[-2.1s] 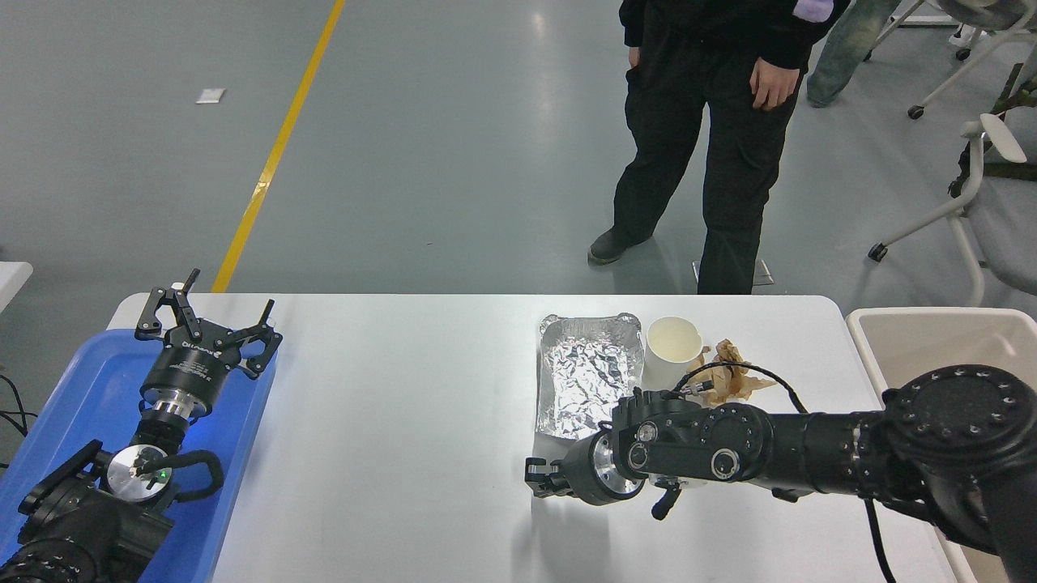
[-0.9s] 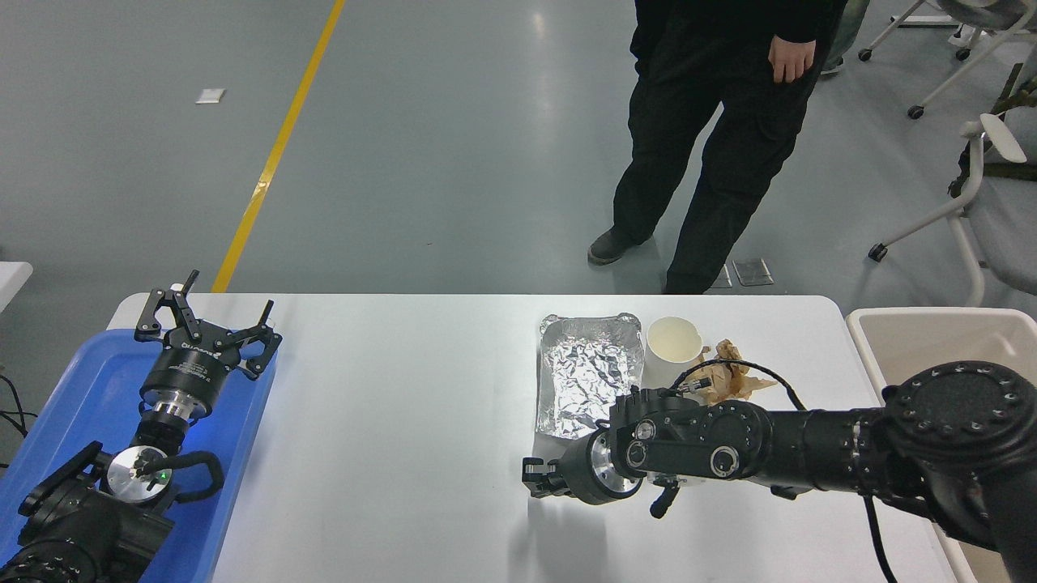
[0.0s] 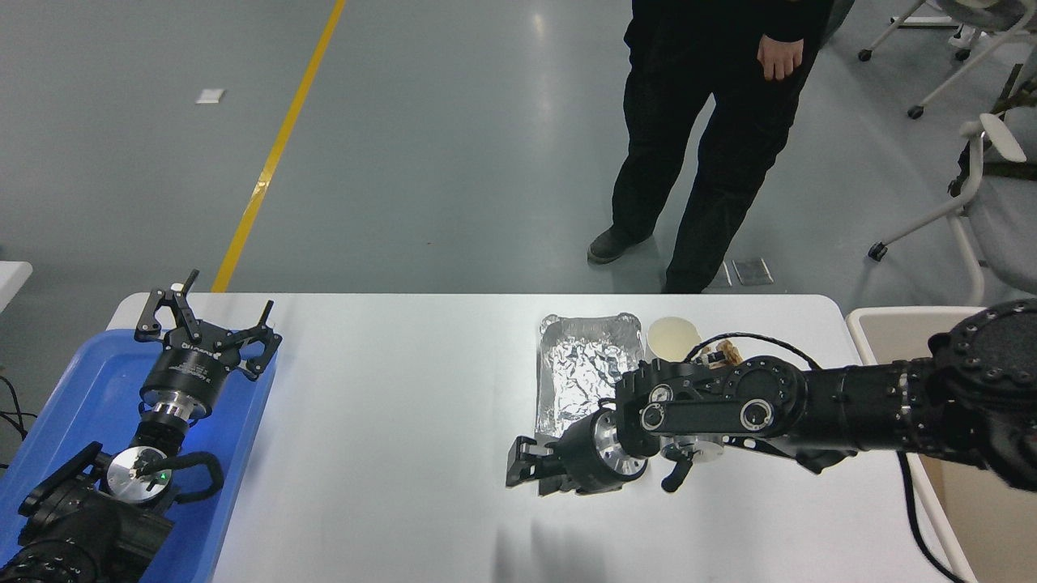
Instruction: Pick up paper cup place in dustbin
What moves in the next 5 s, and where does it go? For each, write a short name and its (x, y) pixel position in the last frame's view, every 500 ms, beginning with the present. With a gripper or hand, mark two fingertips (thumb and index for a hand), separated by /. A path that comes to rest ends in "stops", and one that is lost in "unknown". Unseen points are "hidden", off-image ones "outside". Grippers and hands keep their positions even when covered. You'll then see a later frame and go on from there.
white paper cup: (671, 353) (671, 353) (671, 353) (671, 353) (671, 353) (671, 353) (670, 353) (665, 350) (658, 350) (658, 349) (670, 329)
human hand on the left: outside (625, 28)/(621, 36) (600, 12)/(590, 18) outside (601, 3)/(588, 10) (616, 24)/(607, 32) outside outside outside outside (603, 29)/(585, 49)
human hand on the right: (760, 58)/(766, 79) (726, 55)/(736, 76) (672, 49)/(672, 70) outside outside (716, 45)/(713, 63) (720, 41)/(719, 58) (724, 38)/(724, 56) (709, 43)/(709, 61) (702, 47)/(702, 66) (685, 43)/(681, 60)
robot's right gripper: (509, 471)/(570, 489) (604, 369)/(672, 389) (693, 258)/(778, 264) (734, 218)/(830, 214) (742, 235)/(827, 236) (738, 288)/(800, 296) (674, 332)/(727, 349) (665, 344)/(691, 353) (681, 355)/(681, 355) (686, 360)/(686, 360) (700, 336)/(700, 336)

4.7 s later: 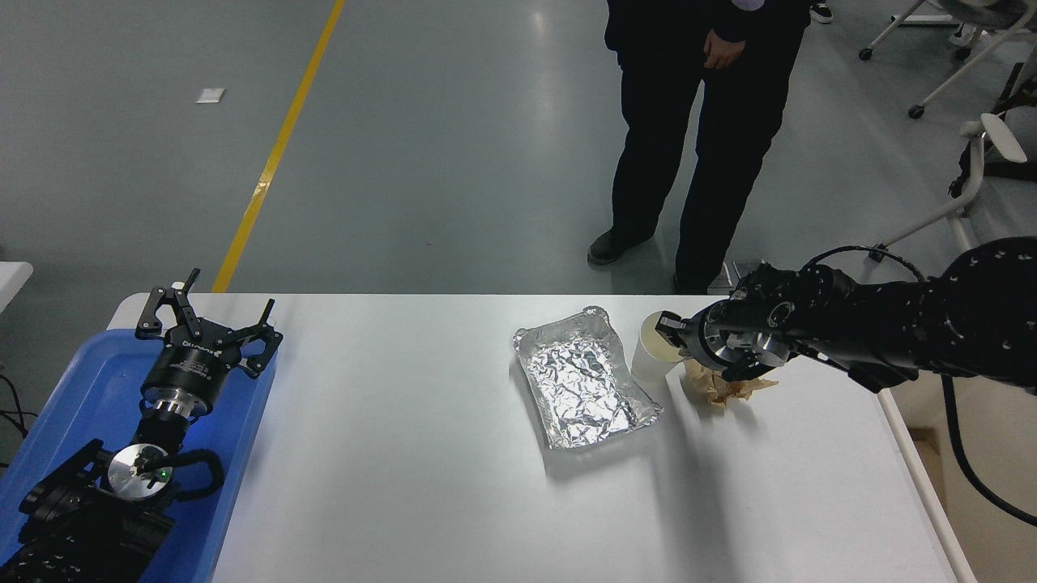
white paper cup: (659, 347) (677, 318) (690, 278) (726, 244) (837, 245) (983, 291) (1011, 356) (1018, 410) (996, 459) (961, 502) hidden
human hand on the right: (707, 49)/(707, 66) (670, 39)/(663, 55) outside outside outside outside outside outside outside outside outside
robot's right gripper: (688, 354)/(688, 354) (710, 321)/(710, 321) (737, 274)/(737, 274) (751, 229)/(751, 229) (901, 240)/(901, 240) outside outside outside outside outside (1027, 410)/outside

